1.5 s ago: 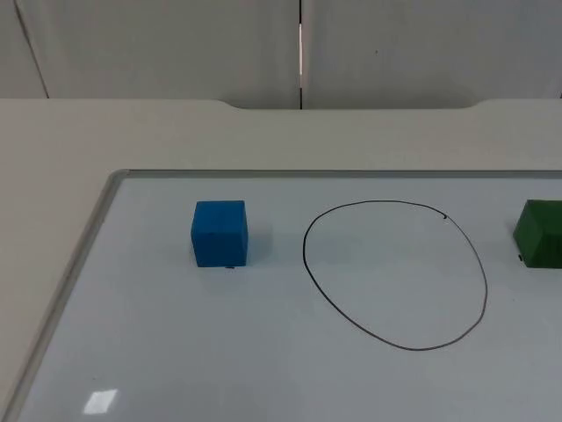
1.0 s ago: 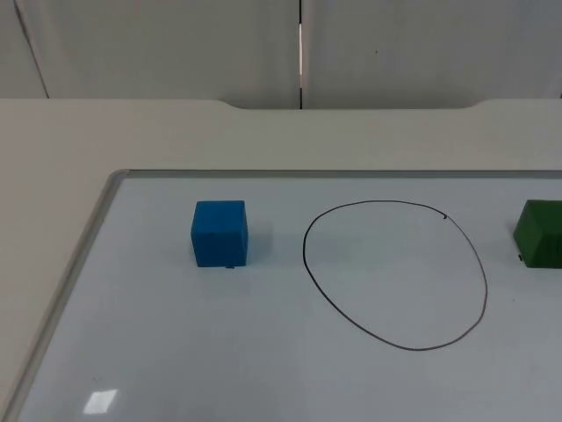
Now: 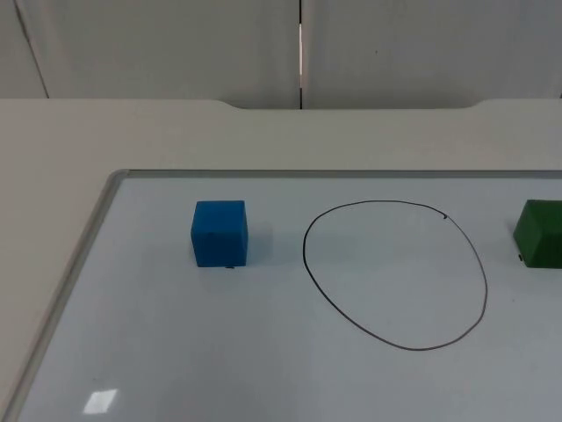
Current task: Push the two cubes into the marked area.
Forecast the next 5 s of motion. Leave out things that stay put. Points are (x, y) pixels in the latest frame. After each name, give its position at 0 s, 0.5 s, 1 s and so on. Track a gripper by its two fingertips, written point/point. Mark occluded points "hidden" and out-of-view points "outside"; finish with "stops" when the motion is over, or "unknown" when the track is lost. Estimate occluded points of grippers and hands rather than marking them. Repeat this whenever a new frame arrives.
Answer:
blue cube: (220, 234) (220, 234) (220, 234) (220, 234) (220, 234) (223, 234) (227, 235) (232, 236) (247, 239) (262, 242) (273, 243)
left gripper: outside outside (12, 192)/(16, 186) (70, 214)/(74, 208) (141, 242)/(146, 237) (169, 246)/(175, 241) (187, 243)/(192, 238) (205, 241)/(210, 236) (217, 247)/(222, 242) (229, 253)/(234, 248) (240, 263)/(245, 258)

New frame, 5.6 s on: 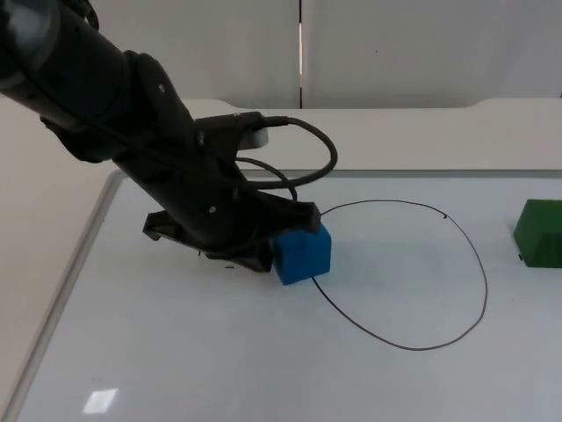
blue cube: (300, 249) (300, 247) (313, 243) (316, 243) (332, 243) (353, 246) (360, 247) stops
left gripper: (265, 271)/(270, 266) (264, 262)/(269, 257) (279, 257)/(284, 251) (281, 250)/(285, 244) (299, 249)/(303, 244) (318, 251)/(322, 246) (312, 249)/(317, 243) (234, 194)/(239, 189) (123, 92)/(128, 87) outside outside

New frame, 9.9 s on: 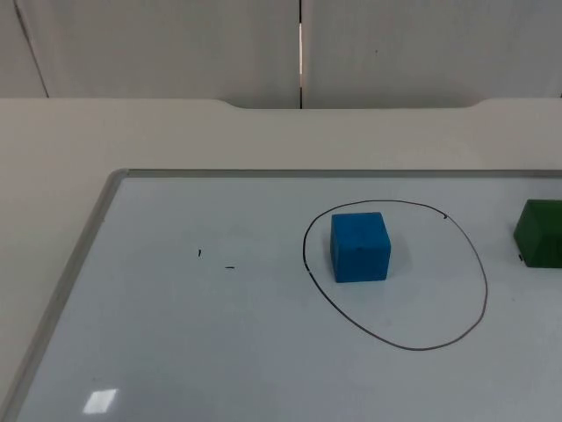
green cube: (550, 234) (550, 234) (550, 234) (546, 234) (532, 235) (531, 235) (495, 236) (490, 236) (459, 239) (445, 237) (442, 236)
right gripper: outside outside outside outside (560, 234)/(560, 227) (560, 243)/(560, 236) (531, 247)/(528, 241) (526, 250)/(522, 244) (493, 255)/(490, 249) (479, 246)/(475, 240) (475, 238)/(472, 232)

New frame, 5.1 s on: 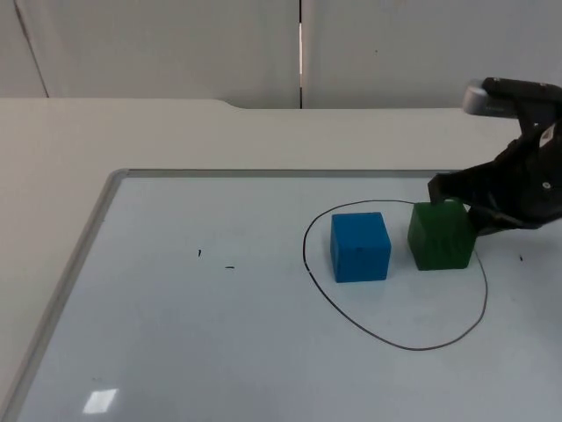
green cube: (442, 236) (431, 234) stops

